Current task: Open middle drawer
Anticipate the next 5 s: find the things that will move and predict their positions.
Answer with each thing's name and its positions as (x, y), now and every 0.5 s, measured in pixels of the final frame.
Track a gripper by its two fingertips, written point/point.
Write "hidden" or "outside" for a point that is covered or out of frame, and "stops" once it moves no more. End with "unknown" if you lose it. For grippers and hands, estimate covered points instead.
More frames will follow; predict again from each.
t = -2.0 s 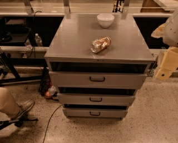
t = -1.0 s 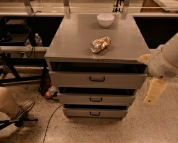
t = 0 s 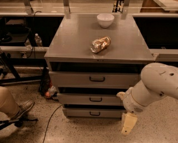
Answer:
robot gripper with yellow fingers: (117, 95)/(125, 134) (116, 96)/(124, 133) (115, 98)/(121, 133) (115, 97)/(118, 128) (113, 98)/(114, 127) (113, 97)/(114, 126) (114, 96)/(115, 124) (114, 94)/(114, 121) (114, 92)/(113, 118) (114, 93)/(113, 114) (113, 95)/(112, 110)

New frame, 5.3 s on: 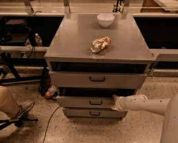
grey metal drawer with black handle: (96, 98) (96, 99) (96, 99) (96, 99) (96, 99) (96, 99) (96, 99) (96, 100) (96, 101) (96, 103) (96, 104)
robot gripper with yellow fingers: (113, 96)/(112, 108) (113, 96)/(112, 106) (113, 97)/(112, 105) (113, 97)/(112, 105) (113, 97)/(112, 107) (114, 95)/(113, 114) (114, 93)/(113, 119) (114, 97)/(113, 117) (115, 101)/(114, 114) (116, 105)/(115, 113) (117, 106)/(116, 113)

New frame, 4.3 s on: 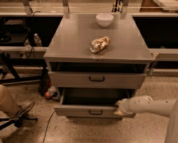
grey metal drawer with black handle: (96, 103) (96, 103) (96, 104) (96, 104) (97, 105) (96, 107) (96, 108) (96, 109) (96, 110) (96, 111) (96, 113)
robot gripper with yellow fingers: (115, 104)/(114, 113) (117, 106)/(116, 113) (118, 107)/(117, 113) (119, 108)/(118, 114) (120, 110)/(119, 116) (121, 113)/(120, 120) (121, 115)/(120, 122) (122, 116)/(120, 124) (122, 119)/(121, 127) (123, 122)/(121, 130) (124, 125)/(121, 133)

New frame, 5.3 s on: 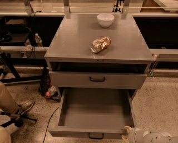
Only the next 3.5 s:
robot gripper with yellow fingers: (125, 127)/(122, 136) (124, 127)/(122, 136) (127, 123)/(124, 139) (135, 117)/(129, 141) (149, 111)/(133, 140) (162, 106)/(144, 134) (176, 101)/(154, 127) (176, 101)/(155, 127)

